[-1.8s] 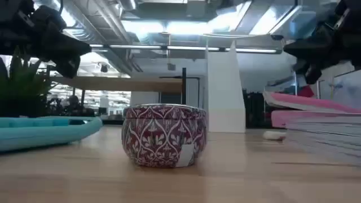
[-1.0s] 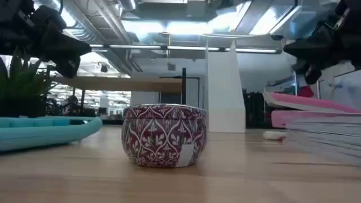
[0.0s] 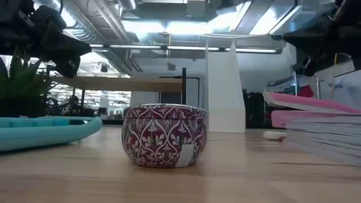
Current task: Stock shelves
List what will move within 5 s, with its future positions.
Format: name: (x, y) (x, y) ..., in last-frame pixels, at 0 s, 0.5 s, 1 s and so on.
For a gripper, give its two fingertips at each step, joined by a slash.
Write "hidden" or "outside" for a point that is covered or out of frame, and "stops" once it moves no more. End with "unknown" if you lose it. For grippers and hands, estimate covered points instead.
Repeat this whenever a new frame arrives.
pink and white stapler: (315, 117) (315, 117) (315, 117) (315, 117) (315, 117) (315, 117) (315, 117) (315, 117) (313, 116) (308, 114) (282, 97)
right gripper: (283, 36)/(283, 39) (275, 17)/(277, 21) (256, 9)/(259, 12) (228, 22)/(231, 25) (231, 48)/(234, 50) (227, 44)/(230, 47) outside outside (260, 58)/(258, 39) (267, 86)/(264, 73) (253, 83)/(248, 77)

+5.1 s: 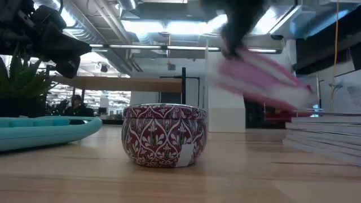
pink and white stapler: (261, 82) (190, 59) (155, 51) (170, 63) (170, 63) (171, 64) (171, 64) (171, 64) (171, 64) (171, 64) hidden
right gripper: (234, 59)/(227, 53) (178, 45)/(182, 43) (150, 44)/(161, 46) (163, 58)/(173, 63) (165, 58)/(175, 63) (165, 57)/(176, 62) (170, 47)/(184, 54) outside outside (184, 88)/(182, 84) (179, 99)/(177, 95)

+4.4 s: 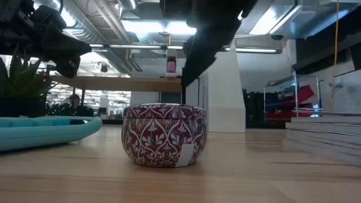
pale patterned round tin: hidden hidden hidden hidden (145, 27) (161, 47) (154, 58) (151, 65) (147, 65) (148, 71) (149, 74)
right gripper: (184, 86)/(183, 82) (180, 97)/(178, 92) (176, 107)/(174, 103) (172, 117)/(169, 113) (144, 48)/(158, 51) (153, 47)/(170, 48) (145, 58)/(163, 60) (142, 66)/(160, 67) (138, 66)/(157, 66) (140, 69)/(156, 68) (143, 65)/(157, 64)

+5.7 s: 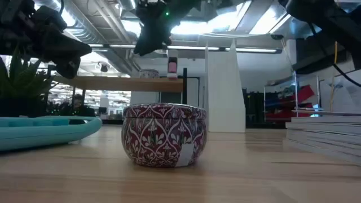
maroon patterned round tin: (164, 135) (164, 135) (164, 135) (164, 135) (164, 135) (164, 135) (164, 135) (164, 135) (164, 135) (162, 125) (158, 98)
left gripper: (91, 47)/(91, 51) (91, 47)/(91, 51) (91, 47)/(91, 51) (91, 47)/(91, 51) (91, 47)/(91, 51) outside (153, 3)/(144, 25) (170, 5)/(158, 35) (198, 34)/(179, 63) (203, 67)/(178, 69) (183, 62)/(171, 62)
right gripper: (135, 53)/(141, 55) (138, 71)/(142, 71) (139, 46)/(142, 46) outside outside outside outside outside outside outside outside

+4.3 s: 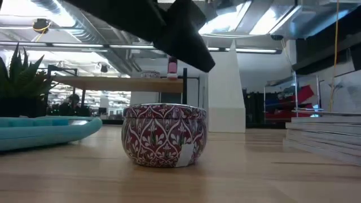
maroon patterned round tin: (164, 135) (160, 108) (156, 82) (151, 55) (147, 46) (149, 61) (151, 66) (150, 68) (148, 70) (149, 71) (151, 72)
left gripper: (210, 69)/(182, 72) (191, 64)/(174, 65) (172, 60)/(166, 57) (152, 55)/(158, 50) (156, 46)/(137, 44) (158, 62)/(138, 57) (161, 68)/(142, 61) (160, 70)/(141, 64) (157, 71)/(138, 65) (158, 73)/(139, 68) (161, 75)/(142, 70)

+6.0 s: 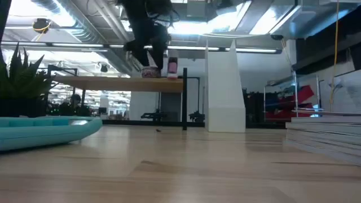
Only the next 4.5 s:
white magazine holder: (226, 90) (226, 90) (226, 90) (226, 90) (215, 90) (208, 90) (204, 90) stops
left gripper: (161, 69)/(147, 66) (146, 28)/(136, 25) outside outside outside outside outside outside outside outside
right gripper: outside outside (270, 51)/(273, 52) (253, 85)/(256, 86) (235, 102)/(238, 103) (230, 107)/(233, 107) (231, 104)/(234, 104) (246, 53)/(249, 53) (168, 8)/(173, 12) (105, 84)/(126, 99)

